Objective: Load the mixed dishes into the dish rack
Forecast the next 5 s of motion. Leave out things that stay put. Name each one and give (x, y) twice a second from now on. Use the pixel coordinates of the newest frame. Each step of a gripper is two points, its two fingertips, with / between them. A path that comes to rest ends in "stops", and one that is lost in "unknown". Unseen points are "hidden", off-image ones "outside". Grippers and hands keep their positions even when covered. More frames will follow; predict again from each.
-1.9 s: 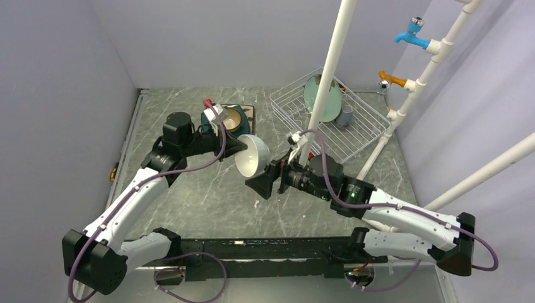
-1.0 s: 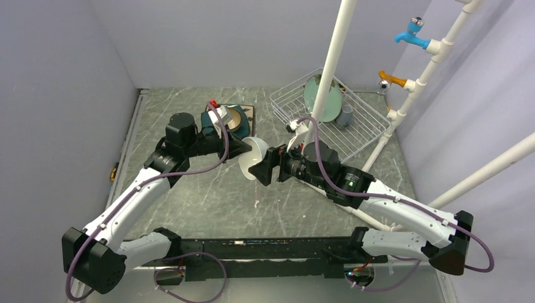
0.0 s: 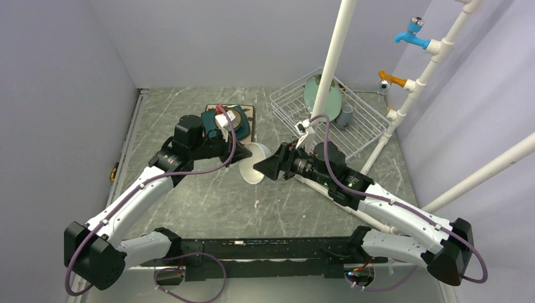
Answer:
white bowl: (256, 163) (257, 172) (279, 172) (301, 176) (330, 160) (344, 149) (347, 138) (347, 134) (348, 137) stops
robot's left gripper: (251, 153)/(251, 153) (248, 143)/(255, 153) (239, 133)/(254, 150) stops
robot's right gripper: (255, 164)/(267, 161) (259, 170)/(269, 171) (282, 171)/(290, 176) (300, 176)/(314, 180) (326, 157)/(347, 162) (342, 140)/(362, 147) (338, 131)/(357, 135) (338, 129)/(356, 130) (342, 133)/(359, 131) (344, 137)/(361, 132) (343, 140)/(358, 134)

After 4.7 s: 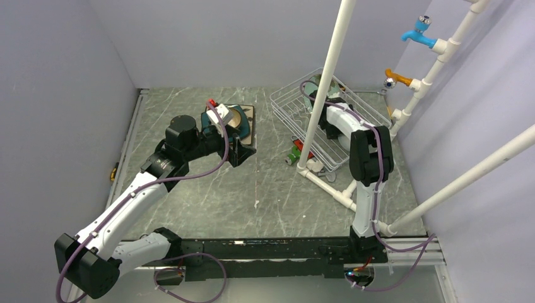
white bowl: (349, 138) (347, 140) (346, 142) (348, 141) (346, 141) (346, 141) (345, 142) (349, 139) (356, 135) (358, 133) (360, 133)
robot's right gripper: (343, 138)/(359, 133) (343, 140)/(358, 134) (338, 144)/(359, 136) (340, 143)/(361, 136) (335, 142)/(358, 136) (333, 143)/(355, 138) (334, 143)/(356, 137) (342, 144)/(364, 141) (347, 140)/(369, 138) (349, 137)/(372, 136) (344, 134)/(367, 133)

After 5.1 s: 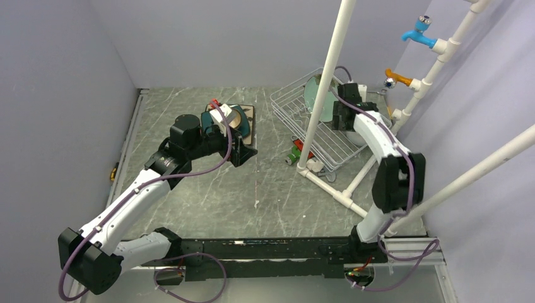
brown bowl with tan interior: (227, 121) (227, 121) (227, 121) (227, 121) (227, 121) (228, 121) (227, 122) (229, 125) (242, 148) (268, 200) (272, 188)
robot's left gripper: (241, 135)/(257, 151) (241, 135)/(257, 151) (238, 134)/(255, 148) (198, 129)/(224, 135) (156, 130)/(185, 124) (161, 129)/(189, 124) (169, 128)/(196, 124) (172, 126)/(198, 123) (177, 125)/(204, 124) (208, 124)/(232, 131) (249, 129)/(265, 142)
robot's right gripper: (343, 129)/(367, 131) (329, 148)/(354, 152) (302, 184)/(326, 183) (243, 197)/(267, 186) (223, 130)/(247, 132) (239, 116)/(255, 117) (240, 124)/(245, 123) (242, 122)/(243, 121) (248, 139)/(249, 138) (277, 189)/(278, 189) (294, 173)/(295, 173)

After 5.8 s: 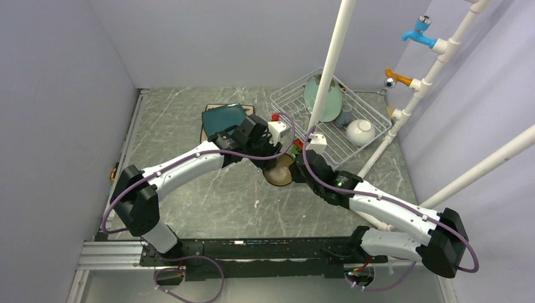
brown bowl with tan interior: (279, 170) (272, 169) (263, 167) (260, 166) (263, 169) (262, 167) (263, 168) (269, 169) (308, 157) (338, 146) (345, 136)
robot's left gripper: (269, 160)/(274, 165) (270, 158)/(271, 159) (253, 150)/(255, 151) (258, 154)/(259, 155) (263, 155)/(264, 156) (262, 155)/(263, 156) (259, 146)/(269, 158) (246, 134)/(263, 152) (238, 129)/(258, 145) stops
robot's right gripper: (292, 166)/(293, 166) (286, 163)/(293, 163) (263, 169)/(284, 160) (268, 174)/(278, 167) (271, 175)/(273, 169) (269, 174)/(270, 171) (269, 174)/(269, 172) (273, 174)/(278, 172) (304, 165)/(319, 161) (339, 149)/(361, 149) (346, 129)/(365, 134)

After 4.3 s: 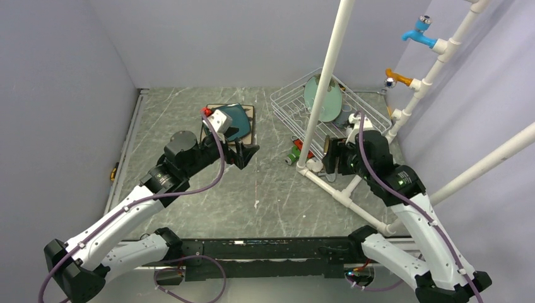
brown bowl with tan interior: (334, 151) (345, 139) (336, 135) (335, 128) (335, 126) (335, 125) (335, 125) (334, 125) (332, 126) (331, 129) (333, 135)
robot's right gripper: (325, 159)/(345, 157) (344, 139)/(365, 143) (356, 125)/(357, 125) (337, 117)/(350, 121) (332, 121)/(352, 124) (328, 126)/(347, 123) (328, 128)/(346, 124) (328, 127)/(344, 123) (329, 128)/(344, 126) (327, 128)/(340, 132) (331, 135)/(341, 140)

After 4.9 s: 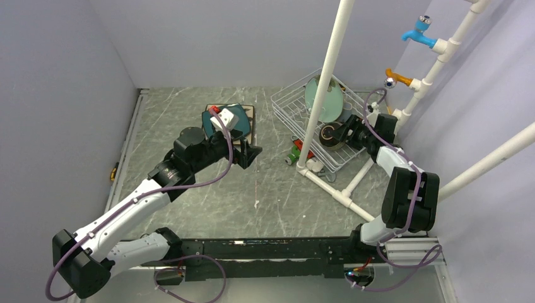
robot's left gripper: (242, 133)/(261, 148) (242, 133)/(261, 148) (242, 133)/(261, 148) (242, 133)/(261, 148) (243, 133)/(261, 148) (243, 133)/(261, 148) (231, 127)/(253, 138) (198, 131)/(216, 124) (202, 141)/(214, 128) (206, 140)/(215, 129) (214, 137)/(220, 129)
robot's right gripper: (331, 134)/(342, 139) (332, 136)/(343, 141) (334, 140)/(347, 144) (333, 140)/(348, 143) (341, 136)/(361, 139) (331, 136)/(353, 138) (327, 141)/(349, 145) (322, 145)/(344, 149) stops

